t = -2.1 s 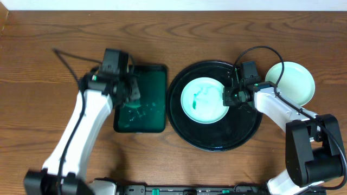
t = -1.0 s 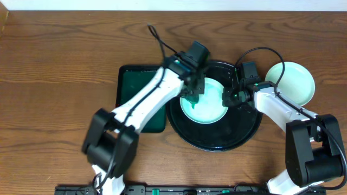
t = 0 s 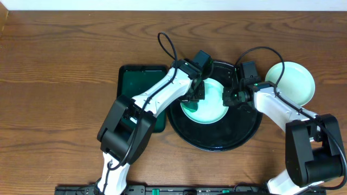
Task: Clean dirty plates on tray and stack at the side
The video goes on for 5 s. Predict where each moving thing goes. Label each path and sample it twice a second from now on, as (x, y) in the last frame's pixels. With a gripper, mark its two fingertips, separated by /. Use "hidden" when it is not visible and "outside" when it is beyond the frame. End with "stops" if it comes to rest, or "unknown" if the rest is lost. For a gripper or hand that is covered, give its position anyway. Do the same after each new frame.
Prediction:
green sponge: (190, 104) (191, 105) (192, 106) (193, 105) (196, 99) (197, 97) (197, 101) (205, 100) (198, 102) (202, 107) (181, 108)
robot's left gripper: (190, 97)/(192, 97) (191, 97)/(192, 97) (187, 98)/(194, 98) (192, 99)/(193, 99) (207, 101)/(208, 101) (195, 87)/(196, 87) (195, 95)/(196, 95) (212, 99)/(213, 99) (195, 91)/(196, 91) (202, 100)/(203, 100) (160, 85)/(162, 85)

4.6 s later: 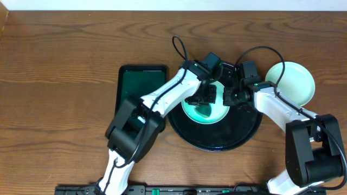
green sponge: (203, 108) (176, 108) (149, 107) (143, 105) stops
mint green plate: (205, 101) (205, 101) (205, 101) (205, 101) (205, 101) (205, 101) (205, 101) (206, 100) (207, 100) (207, 93) (199, 69)
robot's left gripper: (205, 101)/(206, 101) (149, 86)/(151, 86) (140, 99)/(142, 98) (106, 87)/(126, 79) (90, 84)/(110, 73) stops
robot's right gripper: (227, 98)/(227, 98) (227, 98)/(227, 98) (227, 98)/(227, 98) (226, 98)/(228, 99) (224, 98)/(229, 99) (224, 98)/(230, 99) (225, 98)/(228, 98) (224, 95)/(228, 96) (227, 96)/(227, 96) (235, 87)/(235, 87) (224, 64)/(224, 64)

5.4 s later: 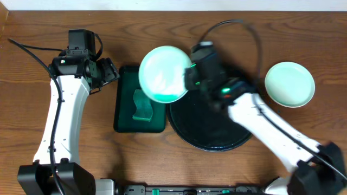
mint green plate: (166, 74) (150, 62) (146, 52) (147, 52) (151, 54) (165, 66) (206, 66) (274, 71) (293, 82) (290, 84) (290, 84)
robot's right gripper: (189, 70)/(189, 70) (170, 53)/(170, 53) (161, 45)/(161, 45) (160, 46)/(160, 46) (161, 46)/(161, 46) (179, 67)/(179, 67) (228, 55)/(228, 55) (317, 77)/(317, 77) (314, 90)/(317, 93) (284, 78)/(304, 87) (246, 80)/(271, 79)

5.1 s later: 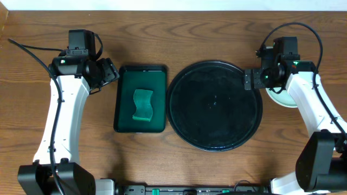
robot's right gripper: (243, 80)/(268, 79) (243, 81)/(268, 79) (243, 81)/(268, 79) (244, 80)/(269, 78) (257, 66)/(288, 62) (259, 72)/(296, 63) (277, 101)/(321, 92) (295, 128)/outside (278, 111)/(325, 107) (251, 110)/(283, 104) (259, 110)/(289, 111)

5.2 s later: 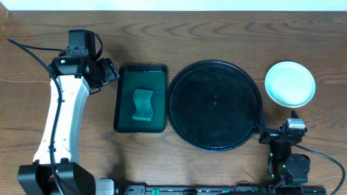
robot's left gripper: (90, 84)/(110, 73) (90, 84)/(110, 73) (89, 84)/(109, 73) (49, 98)/(74, 83) (32, 181)/(60, 172) (33, 165)/(60, 158) (61, 106)/(83, 105) (85, 107)/(103, 102) (94, 113)/(114, 108) stops

